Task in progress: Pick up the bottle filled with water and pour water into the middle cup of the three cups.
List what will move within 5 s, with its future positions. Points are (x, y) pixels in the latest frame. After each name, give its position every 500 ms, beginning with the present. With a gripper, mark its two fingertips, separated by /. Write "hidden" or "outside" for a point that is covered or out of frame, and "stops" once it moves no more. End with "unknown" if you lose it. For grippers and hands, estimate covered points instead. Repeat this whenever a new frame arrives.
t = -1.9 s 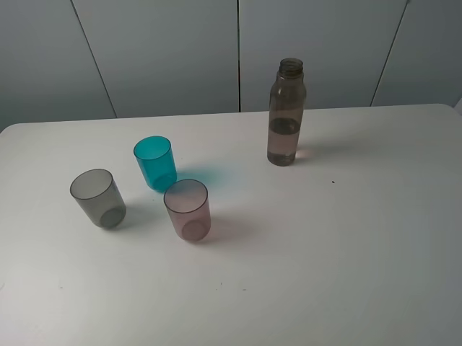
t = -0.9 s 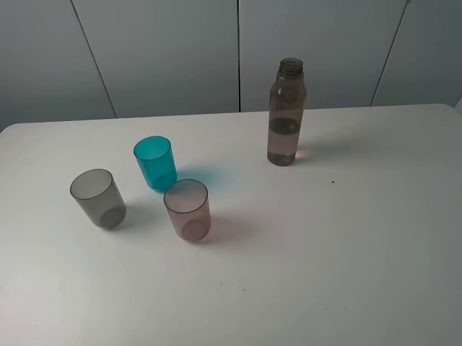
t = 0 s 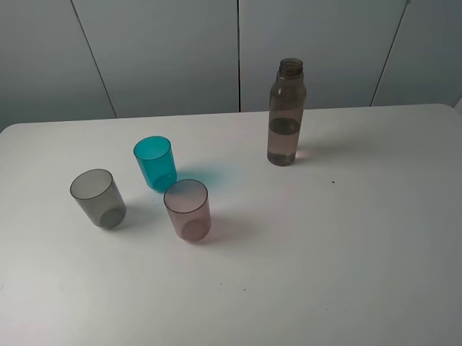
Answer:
black robot gripper: outside outside outside (304, 123)/(305, 117) (279, 151)/(285, 141) (273, 152)/(291, 140) (269, 151)/(296, 137) (262, 144)/(294, 131) (257, 134)/(291, 122) (256, 131)/(291, 119) (255, 130)/(291, 118)

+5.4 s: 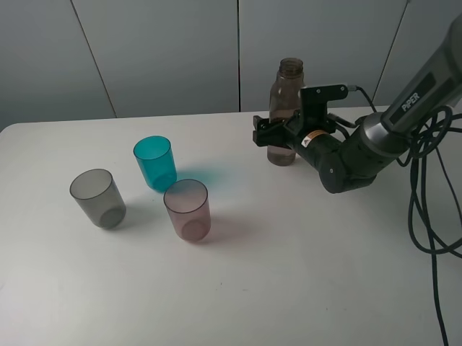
brown translucent bottle: (286, 113) (285, 112) (271, 97) (235, 59) (202, 49) (196, 72) (199, 86) (202, 89) (203, 89) (203, 85) (203, 81)
black robot gripper: (255, 128)/(292, 118) (255, 132)/(283, 118) (242, 125)/(263, 106) (209, 100)/(225, 74) (182, 96)/(194, 66) (191, 121)/(197, 88) (206, 134)/(204, 97) (218, 135)/(209, 96) (225, 133)/(211, 94) (228, 126)/(210, 88) (230, 121)/(210, 85)

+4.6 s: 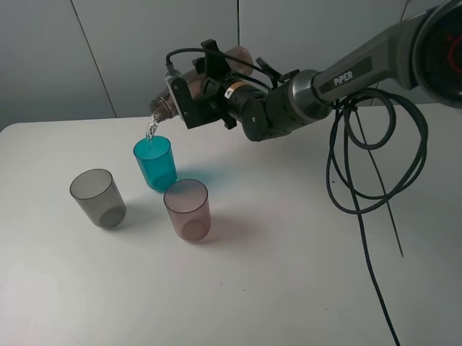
brown translucent bottle: (203, 84) (203, 81) (199, 80) (193, 81) (187, 80) (192, 81) (221, 77) (237, 84) (249, 94) (255, 101) (254, 106)
black robot gripper: (229, 125)/(210, 87) (231, 120)/(210, 84) (230, 116)/(206, 82) (227, 113)/(199, 81) (224, 111)/(194, 81) (219, 122)/(197, 88) (222, 129)/(218, 97) (227, 130)/(228, 102) (233, 130)/(236, 107) (236, 133)/(239, 112) (236, 138)/(239, 118)

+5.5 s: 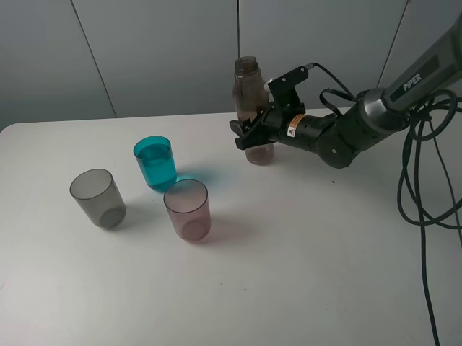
black robot gripper: (236, 143)/(238, 123) (247, 149)/(244, 132) (265, 156)/(256, 141) (322, 102)/(316, 91) outside outside outside outside outside outside outside

